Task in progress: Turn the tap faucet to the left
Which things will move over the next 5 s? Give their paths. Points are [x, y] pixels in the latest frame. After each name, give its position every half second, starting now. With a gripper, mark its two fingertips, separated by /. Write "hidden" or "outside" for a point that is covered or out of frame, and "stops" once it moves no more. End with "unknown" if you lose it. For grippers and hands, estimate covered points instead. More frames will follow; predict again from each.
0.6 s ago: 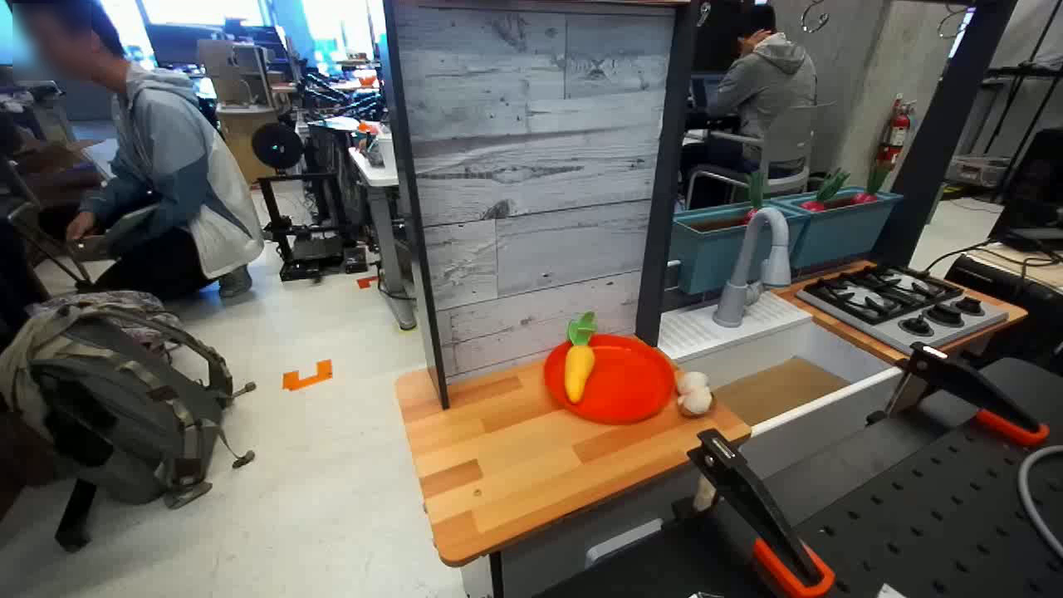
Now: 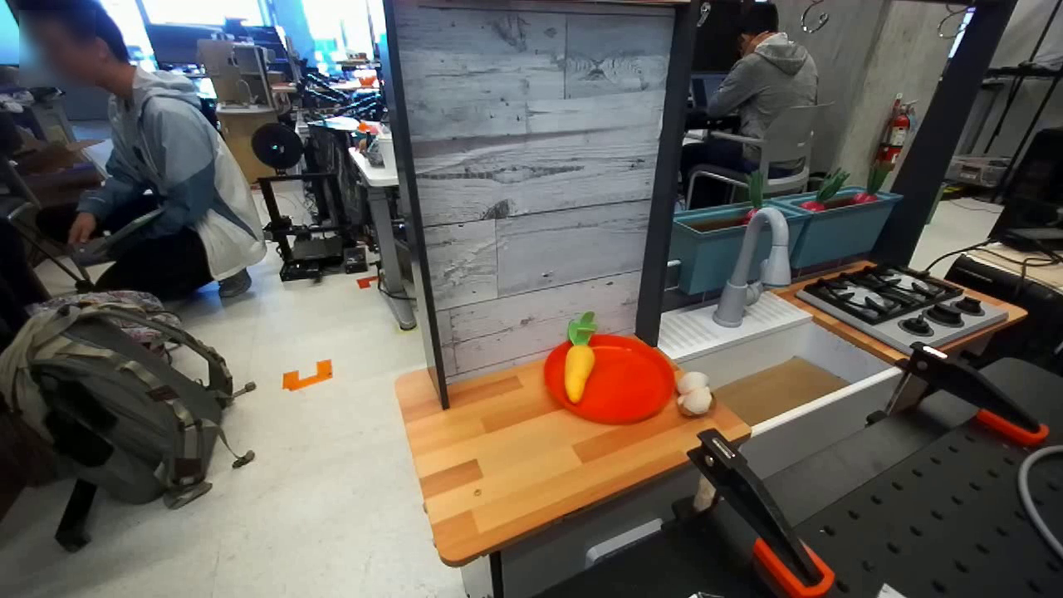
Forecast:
black robot gripper: outside outside [824, 42]/[879, 88] [798, 116]/[857, 145] [789, 180]/[850, 197] [777, 222]/[839, 233] [770, 241]/[824, 249] [767, 250]/[803, 252] [760, 254]/[785, 253] [747, 249]/[771, 250] [733, 245]/[757, 247]

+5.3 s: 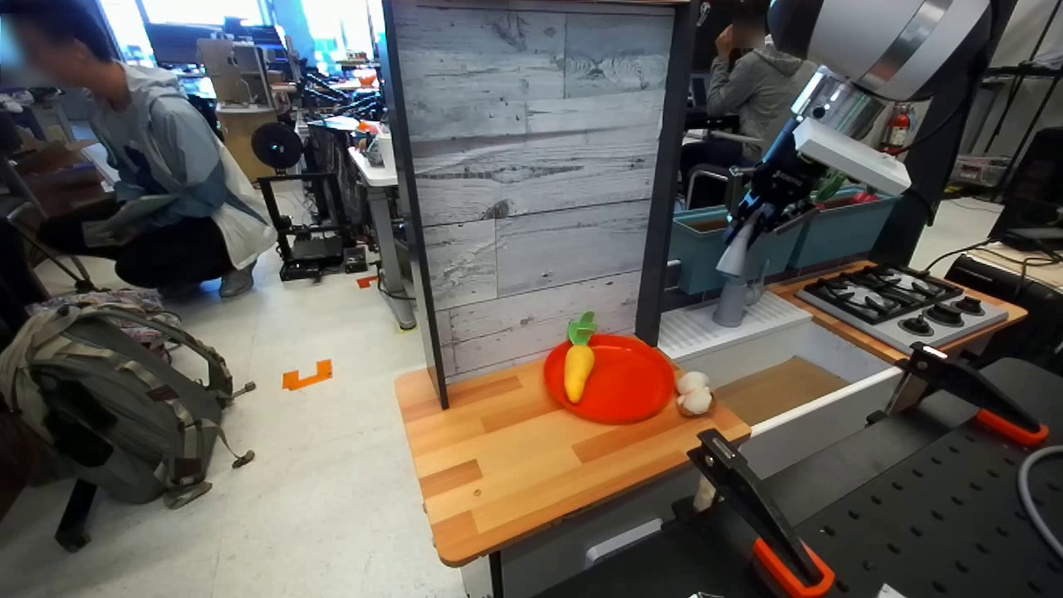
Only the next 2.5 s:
black robot gripper: [726, 243]/[749, 246] [710, 233]/[757, 238] [703, 220]/[763, 229] [706, 200]/[764, 220] [710, 180]/[765, 211] [713, 169]/[766, 206]

